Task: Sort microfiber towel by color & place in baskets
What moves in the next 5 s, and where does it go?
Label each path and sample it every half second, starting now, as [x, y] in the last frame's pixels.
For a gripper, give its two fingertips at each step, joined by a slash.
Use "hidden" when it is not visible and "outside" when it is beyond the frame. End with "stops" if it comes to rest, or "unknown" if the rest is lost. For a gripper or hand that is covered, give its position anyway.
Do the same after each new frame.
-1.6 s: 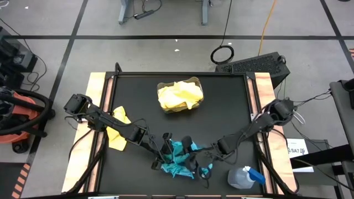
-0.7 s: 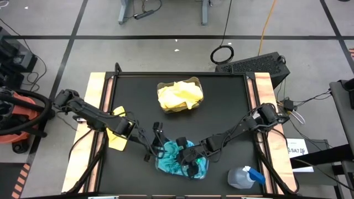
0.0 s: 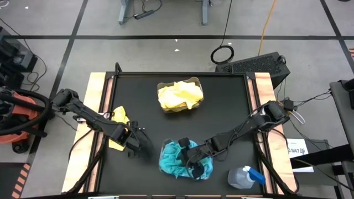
yellow microfiber towel: [118, 129] [119, 129] [120, 128] [122, 128] [128, 130] [139, 130] [150, 130] [158, 132] [160, 139] [164, 128] [167, 117]
left gripper: [145, 135]/[139, 151] [136, 130]/[130, 146] [126, 124]/[121, 140] [124, 130]/[122, 134] [129, 130]/[128, 134] [138, 130]/[137, 133] [147, 130]/[147, 133] [155, 130]/[155, 133] [163, 131]/[163, 133] [163, 122]/[164, 127] [163, 113]/[165, 121]
right gripper: [177, 156]/[180, 165] [178, 158]/[182, 167] [179, 159]/[184, 170] [179, 159]/[184, 170] [179, 159]/[184, 170] [174, 144]/[177, 157] [170, 130]/[171, 144] [167, 122]/[167, 137] [164, 123]/[167, 138] [168, 117]/[170, 128] [171, 110]/[172, 118]

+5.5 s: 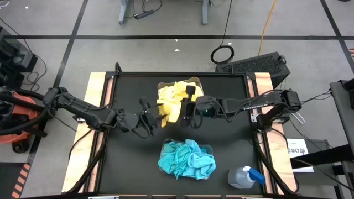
yellow microfiber towel: [170, 106] [173, 92] [172, 96] [172, 97] [173, 97] [173, 97] [171, 96] [170, 96] [171, 97] [174, 96] [175, 97]
left gripper: [163, 104]/[166, 116] [153, 105]/[157, 116] [157, 118]/[159, 130] [161, 128]/[163, 139] [162, 129]/[164, 140] [159, 126]/[161, 138] [154, 114]/[158, 124] [154, 103]/[159, 113] [157, 99]/[162, 108] [159, 99]/[164, 109] [160, 100]/[164, 110]
right gripper: [175, 104]/[175, 107] [176, 90]/[176, 93] [175, 92]/[175, 95] [174, 96]/[175, 99] [175, 97]/[175, 99] [178, 91]/[177, 97] [179, 90]/[177, 98] [174, 88]/[173, 96] [171, 88]/[170, 95] [175, 90]/[175, 95] [177, 93]/[178, 97]

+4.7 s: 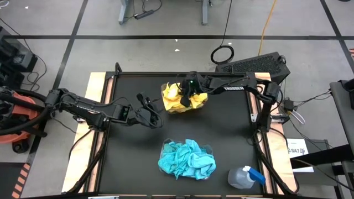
left gripper: [160, 99]/[164, 109] [159, 101]/[164, 111] [158, 101]/[163, 112] [146, 95]/[152, 105] [130, 92]/[135, 103] [128, 96]/[132, 105] [131, 100]/[135, 109] [135, 103]/[138, 112] [134, 102]/[137, 111] [133, 101]/[137, 109] [132, 99]/[136, 107]
right gripper: [176, 91]/[177, 95] [177, 94]/[178, 98] [181, 87]/[180, 95] [198, 84]/[196, 95] [225, 90]/[223, 100] [231, 99]/[231, 109] [231, 102]/[232, 112] [223, 106]/[224, 115] [222, 107]/[222, 116] stops

